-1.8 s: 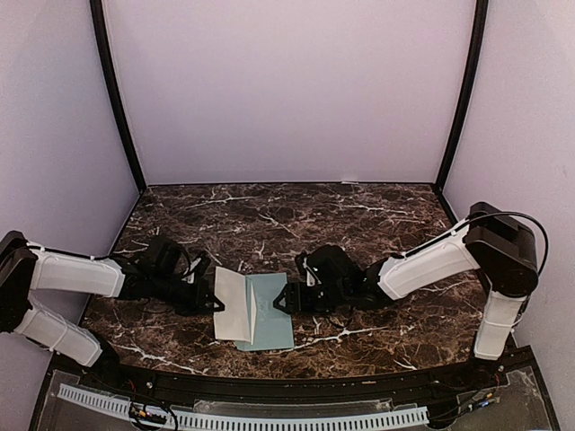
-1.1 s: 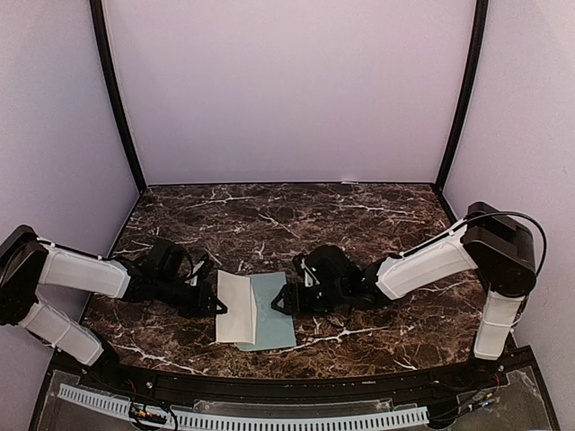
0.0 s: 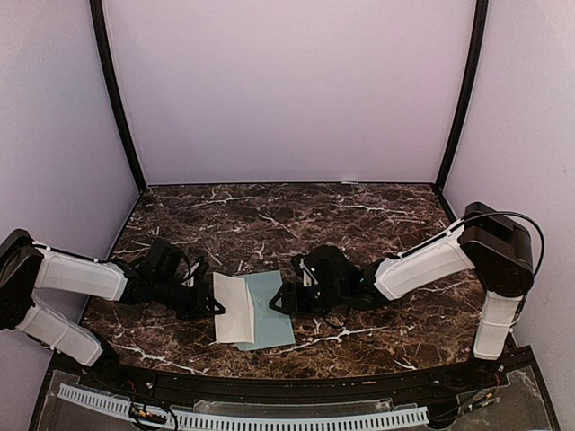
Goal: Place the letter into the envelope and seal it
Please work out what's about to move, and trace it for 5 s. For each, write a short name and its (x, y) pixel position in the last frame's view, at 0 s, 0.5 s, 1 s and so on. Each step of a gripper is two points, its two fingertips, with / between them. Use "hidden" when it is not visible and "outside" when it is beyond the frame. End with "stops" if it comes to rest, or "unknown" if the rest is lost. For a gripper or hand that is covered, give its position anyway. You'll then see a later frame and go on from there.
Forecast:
cream folded letter: (234, 309) (234, 312) (236, 313) (240, 311) (245, 309) (252, 309) (255, 309) (255, 310) (256, 310) (261, 310) (262, 310)
robot's left gripper: (223, 311)/(224, 311) (224, 314)/(224, 313) (226, 316)/(226, 316) (231, 312)/(232, 312) (236, 311)/(237, 310) (243, 311)/(244, 311) (238, 308)/(245, 305) (225, 307)/(235, 305) (236, 310)/(237, 310) (243, 310)/(244, 310) (247, 311)/(248, 311)
robot's right gripper: (270, 305)/(291, 308) (268, 306)/(289, 308) (267, 306)/(287, 309) (268, 309)/(285, 311) (271, 311)/(282, 313) (271, 311)/(280, 313) (278, 313)/(279, 313) (278, 313)/(279, 313) (279, 314)/(280, 314) stops

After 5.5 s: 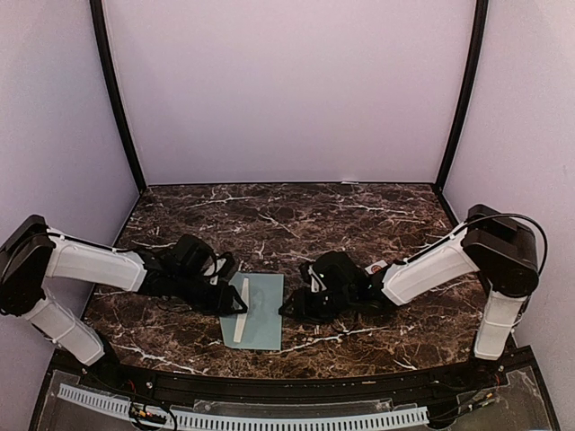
robot's left gripper: (234, 311)/(246, 310) (231, 325)/(242, 324) (235, 328)/(239, 328) (238, 329)/(239, 329) (243, 329)/(243, 329) (241, 328)/(245, 327) (210, 264)/(230, 262) (197, 301)/(208, 299) (214, 302)/(222, 300) (232, 305)/(239, 304) (241, 311)/(249, 310)
robot's right gripper: (280, 312)/(292, 315) (279, 318)/(290, 321) (276, 324)/(284, 326) (273, 326)/(278, 327) (273, 326)/(277, 327) (272, 325)/(277, 327) (279, 303)/(296, 307) (278, 312)/(285, 314) (275, 318)/(279, 319) stops

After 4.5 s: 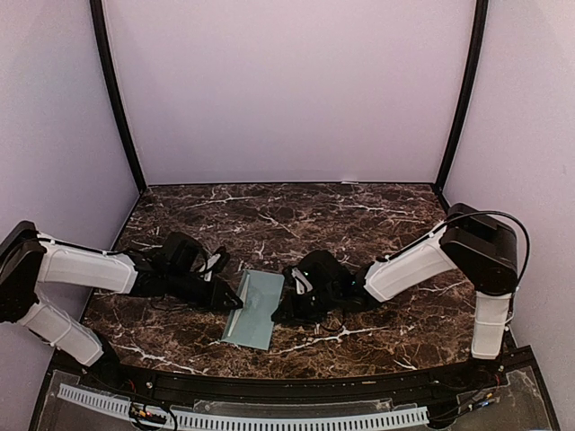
white sticker sheet: hidden hidden hidden hidden (386, 279) (386, 279) (384, 280) (358, 287) (329, 288) (330, 288) (322, 292)
round red sticker: hidden hidden hidden hidden (385, 278) (385, 278) (382, 279) (356, 287) (329, 286) (330, 286) (322, 291)
robot's left gripper: (234, 305)/(241, 304) (243, 310)/(251, 309) (250, 306)/(257, 306) (249, 307)/(256, 305) (235, 253)/(253, 250) (215, 241)/(236, 240) (216, 245)/(237, 244) (220, 247)/(239, 245) (260, 267)/(278, 266) (288, 276)/(303, 273) (288, 276)/(303, 274)
robot's right gripper: (273, 319)/(276, 319) (272, 319)/(275, 319) (272, 319)/(274, 320) (274, 313)/(283, 314) (347, 253)/(371, 257) (382, 264)/(404, 267) (376, 269)/(396, 272) (349, 285)/(367, 286) (328, 298)/(347, 299) (340, 281)/(358, 283) (331, 277)/(345, 279)

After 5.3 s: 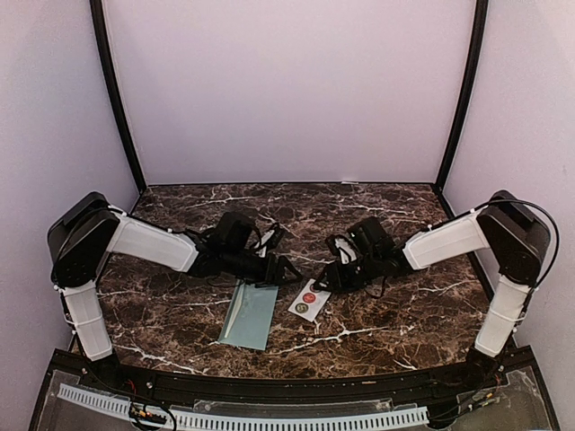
white sticker sheet: (310, 299) (304, 307) stops
round red sticker: (309, 297) (303, 304) (303, 304) (303, 304) (303, 304) (303, 304) hidden (303, 305) stops
robot's left gripper: (286, 281)/(301, 279) (277, 306)/(292, 304) (280, 308)/(290, 307) (282, 310)/(290, 310) (283, 310)/(290, 310) (284, 311)/(290, 310) (285, 310)/(290, 310) (282, 308)/(287, 308) (279, 302)/(286, 301) (278, 304)/(286, 303) (277, 306)/(284, 305)
robot's right gripper: (315, 287)/(327, 287) (309, 290)/(323, 290) (297, 314)/(307, 316) (293, 309)/(301, 311) (295, 310)/(302, 311) (295, 311)/(302, 313) (293, 313)/(298, 315) (295, 304)/(305, 306) (302, 310)/(324, 307) (307, 315)/(328, 299) (300, 322)/(319, 301)

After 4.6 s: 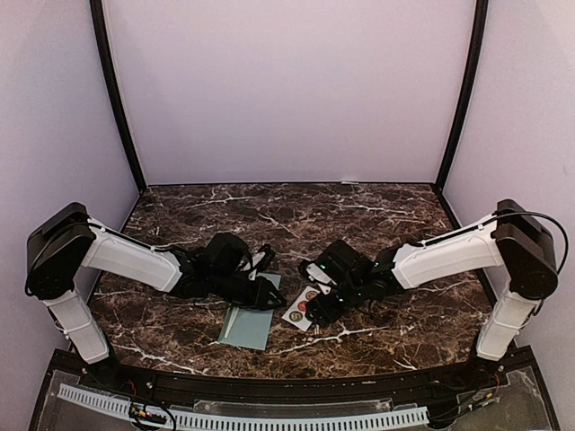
round red sticker: (303, 305) (298, 305) (295, 306) stops
robot's right gripper: (308, 317)/(328, 299) (299, 322)/(318, 301) (298, 316)/(311, 303) (300, 311)/(307, 305) (302, 308)/(309, 304) (309, 312)/(324, 311) (294, 309)/(306, 311) (298, 307)/(310, 309) (299, 306)/(308, 307) (295, 305)/(301, 305) (294, 306)/(297, 307)

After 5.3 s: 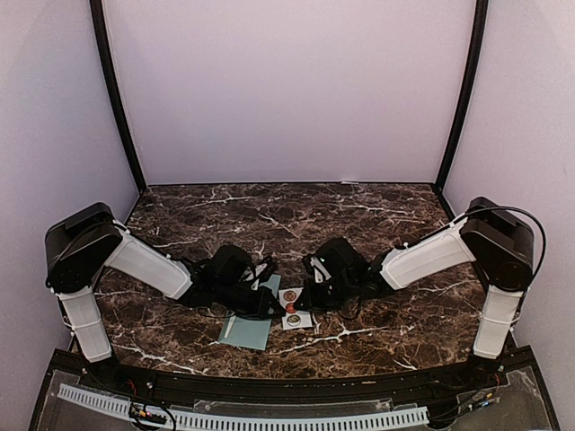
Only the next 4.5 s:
round red sticker: (291, 308) (288, 305) (287, 289) (290, 273) (284, 276) (270, 285) (260, 293) (255, 305) stops
robot's left gripper: (281, 314)/(284, 314) (282, 314)/(284, 314) (282, 313)/(285, 313) (266, 273)/(277, 274) (212, 288)/(221, 287) (231, 303)/(235, 303) (241, 309)/(244, 309) stops
robot's right gripper: (295, 306)/(296, 306) (291, 303)/(291, 304) (289, 292)/(289, 292) (296, 265)/(297, 265) (291, 273)/(292, 273) (272, 284)/(273, 284) (261, 293)/(261, 293) (257, 304)/(257, 304) stops

